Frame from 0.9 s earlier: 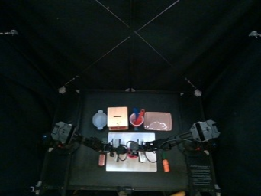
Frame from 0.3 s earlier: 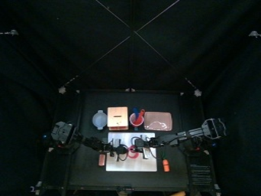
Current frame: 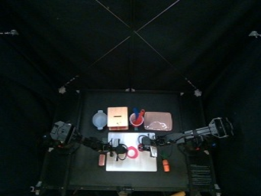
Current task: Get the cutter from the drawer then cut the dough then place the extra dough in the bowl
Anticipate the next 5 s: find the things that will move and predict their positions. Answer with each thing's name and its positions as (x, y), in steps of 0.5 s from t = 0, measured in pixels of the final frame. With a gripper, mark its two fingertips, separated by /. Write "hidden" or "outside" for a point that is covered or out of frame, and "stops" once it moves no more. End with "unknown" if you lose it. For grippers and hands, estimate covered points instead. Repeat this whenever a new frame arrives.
round dough cutter: (142, 147) (147, 148) (148, 149) (148, 149) hidden hidden hidden hidden hidden (148, 149) (148, 149)
pink dough ring: (132, 152) (128, 150) (128, 150) (128, 150) (128, 150) (128, 150) (128, 150) (127, 148) (122, 139) (109, 126) (101, 120)
robot's left gripper: (127, 148)/(126, 153) (124, 144)/(124, 148) (125, 143)/(125, 147) (126, 141)/(126, 147) (127, 140)/(126, 149) (128, 141)/(127, 149) (127, 143)/(127, 148) (127, 143)/(126, 148) (122, 132)/(121, 138) (108, 120)/(109, 125) (100, 115)/(101, 120)
robot's right gripper: (141, 151)/(140, 147) (146, 151)/(146, 147) (146, 152)/(146, 145) (143, 153)/(142, 143) (140, 152)/(140, 143) (139, 153)/(139, 143) (139, 152)/(139, 142) (139, 151)/(138, 141) (139, 151)/(138, 141) (137, 148)/(136, 139) (133, 147)/(133, 137)

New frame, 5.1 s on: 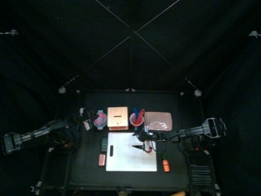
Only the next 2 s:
robot's left gripper: (99, 114)/(101, 119) (101, 115)/(102, 120) (100, 114)/(103, 121) (103, 114)/(107, 121) (107, 124)/(108, 133)
robot's right gripper: (133, 146)/(133, 137) (133, 146)/(133, 136) (133, 145)/(133, 135) (133, 144)/(133, 134) (137, 141)/(136, 131)

